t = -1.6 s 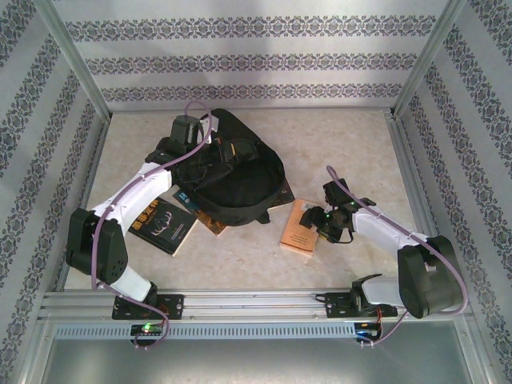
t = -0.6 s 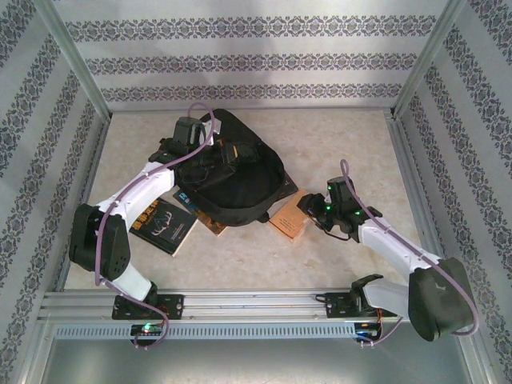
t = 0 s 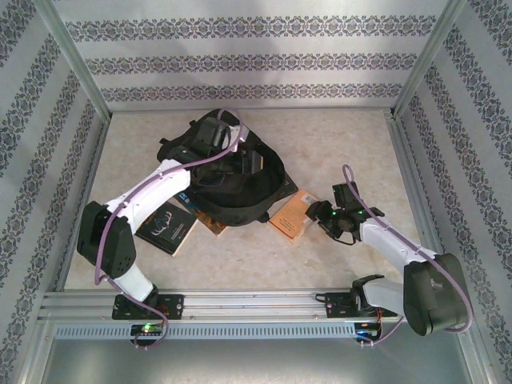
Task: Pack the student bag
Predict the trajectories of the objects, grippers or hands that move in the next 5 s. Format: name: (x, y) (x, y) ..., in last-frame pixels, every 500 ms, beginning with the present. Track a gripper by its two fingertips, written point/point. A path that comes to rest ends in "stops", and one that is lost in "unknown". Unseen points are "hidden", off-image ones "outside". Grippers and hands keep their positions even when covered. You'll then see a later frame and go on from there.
orange paperback book: (294, 214) (295, 214) (295, 214) (296, 214) (301, 211) (305, 209) (308, 197) (291, 180) (276, 175) (274, 170) (272, 162)
robot's left gripper: (249, 164)/(260, 164) (290, 191)/(303, 195) (280, 211)/(294, 215) (284, 210)/(293, 213) (287, 210)/(293, 212) (289, 211)/(295, 212) (286, 188)/(299, 191) (251, 167)/(268, 170) (264, 173)/(269, 173) (266, 163)/(266, 163) (264, 155)/(264, 154)
robot's right gripper: (309, 214)/(320, 225) (315, 215)/(325, 225) (315, 213)/(324, 223) (306, 213)/(313, 223) (307, 206)/(313, 214) (304, 211)/(306, 213) (313, 198)/(315, 199) (295, 180)/(297, 181) (278, 182)/(279, 182) (282, 170)/(294, 172) (275, 165)/(282, 171)

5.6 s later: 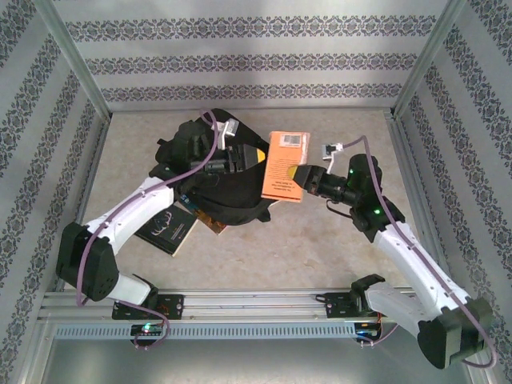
orange paperback book: (286, 166) (294, 175) (302, 182) (302, 183) (293, 180) (274, 165) (259, 152) (252, 149) (253, 157) (254, 168) (243, 164)
robot's left gripper: (257, 158)/(264, 156) (225, 167)/(245, 172) (241, 166)/(265, 175) (237, 175)/(245, 178) (234, 158)/(235, 159) (228, 155)/(230, 155) (215, 148)/(234, 145) (208, 157)/(228, 159) (226, 155)/(233, 157) (229, 145)/(230, 146) (228, 131)/(229, 131)
robot's right gripper: (289, 172)/(291, 173) (303, 183)/(307, 184) (304, 188)/(307, 189) (304, 188)/(307, 190) (298, 186)/(301, 188) (276, 166)/(279, 169) (258, 154)/(259, 157) (253, 150)/(255, 153) (255, 161)/(257, 165) (262, 169)/(264, 173) (248, 172)/(250, 175)

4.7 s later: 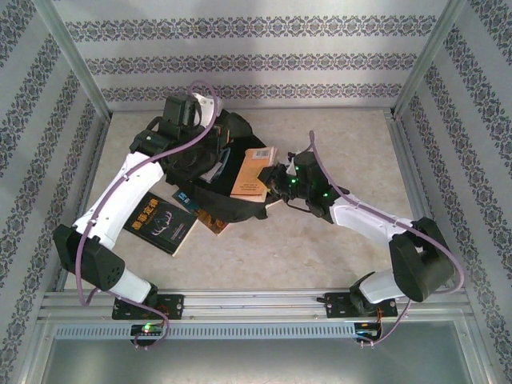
orange paperback book: (254, 174) (236, 158) (219, 161) (216, 160) (219, 161) hidden hidden hidden hidden hidden hidden
robot's left gripper: (225, 134)/(227, 134) (231, 128)/(233, 128) (232, 120)/(233, 120) (217, 112)/(218, 112) (210, 120)/(212, 120) (195, 127)/(213, 123) (148, 180)/(174, 163) (130, 247)/(146, 221) (142, 245)/(154, 219) (147, 245)/(159, 220) (151, 244)/(165, 221)
robot's right gripper: (258, 176)/(260, 179) (239, 159)/(241, 163) (207, 139)/(212, 148) (206, 143)/(222, 154) (230, 154)/(248, 156) (252, 168)/(272, 168) (234, 173)/(253, 167) (181, 218)/(193, 211) (180, 221)/(192, 214) (188, 227)/(193, 223) (193, 236)/(198, 234)

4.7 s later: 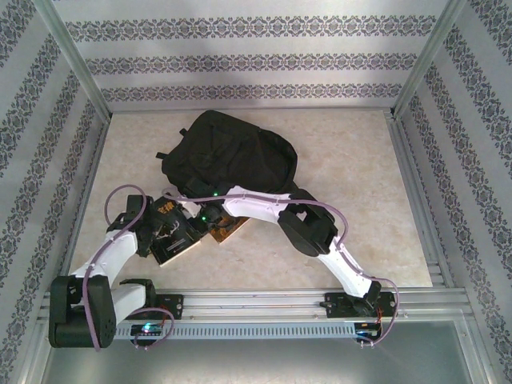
black book with antler design: (166, 230) (168, 228) (170, 226) (171, 226) (171, 227) (173, 224) (182, 192) (215, 148) (229, 159) (234, 167) (235, 170)
robot's left gripper: (148, 245)/(161, 221) (152, 243)/(166, 221) (153, 243)/(167, 221) (154, 242)/(169, 220) (155, 242)/(170, 220) (146, 228)/(165, 205) (127, 198)/(151, 176) (152, 189)/(173, 171) (192, 173)/(197, 155) (222, 173)/(222, 163) (220, 166)/(220, 164)
robot's right gripper: (193, 235)/(196, 233) (189, 233)/(194, 232) (182, 231)/(190, 230) (178, 230)/(189, 228) (189, 233)/(197, 231) (192, 230)/(192, 230) (191, 200)/(191, 200) (223, 157)/(223, 157) (235, 162)/(235, 162) (234, 163)/(234, 163) (240, 169)/(240, 169)

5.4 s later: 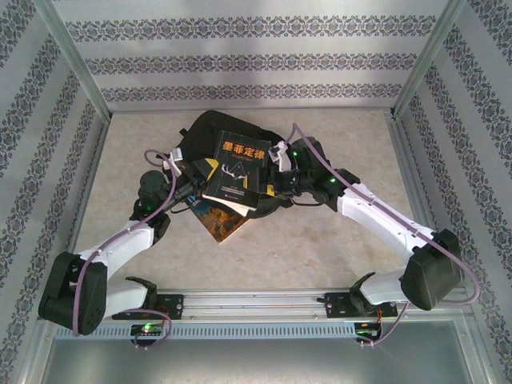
black book with antler design: (238, 171) (231, 166) (231, 159) (239, 176) (240, 178) (236, 169) (233, 161) (242, 160) (277, 160) (308, 170) (326, 175)
robot's left gripper: (217, 164)/(217, 162) (213, 158)/(213, 157) (211, 153)/(211, 151) (223, 171)/(224, 165) (232, 178)/(232, 177) (226, 166)/(226, 164) (218, 157)/(218, 155) (221, 157)/(221, 156) (232, 158)/(240, 154) (235, 153)/(254, 158) (228, 155)/(243, 161)
robot's right gripper: (245, 184)/(259, 188) (238, 164)/(251, 178) (236, 153)/(238, 162) (246, 170)/(247, 172) (246, 183)/(247, 184) (253, 179)/(257, 183) (255, 173)/(256, 178) (252, 169)/(252, 171) (297, 169)/(299, 170) (332, 181)/(335, 183) (332, 182)/(334, 184)

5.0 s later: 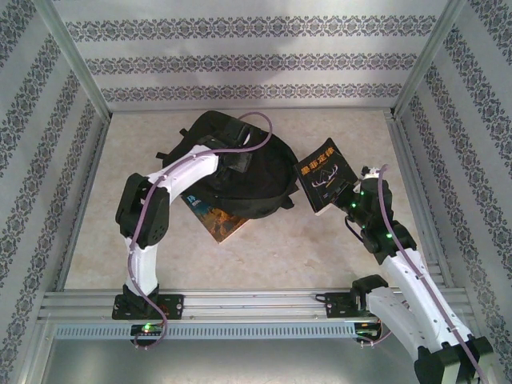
black backpack: (230, 164) (230, 164) (231, 166) (229, 169) (228, 170) (226, 170) (224, 171) (227, 174) (224, 177) (202, 180) (180, 183)
black book with antler design: (326, 175) (323, 176) (312, 170) (289, 160) (277, 156) (272, 161) (269, 169) (250, 167) (229, 168) (202, 175) (176, 183)
robot's left gripper: (229, 155)/(243, 161) (233, 155)/(234, 155) (220, 139)/(221, 139) (217, 142)/(234, 142) (234, 131)/(255, 134) (251, 137)/(256, 139) (236, 126)/(238, 126) (237, 134)/(238, 134) (240, 135)/(241, 135) (230, 130)/(232, 130) (183, 125)/(184, 124)
robot's right gripper: (332, 182)/(334, 184) (329, 181)/(332, 183) (318, 178)/(320, 180) (294, 163)/(295, 166) (283, 157)/(283, 159) (280, 158)/(281, 161) (283, 173)/(284, 175) (266, 182)/(267, 185) (237, 166)/(239, 169) (220, 163)/(232, 171) (229, 152)/(246, 156)

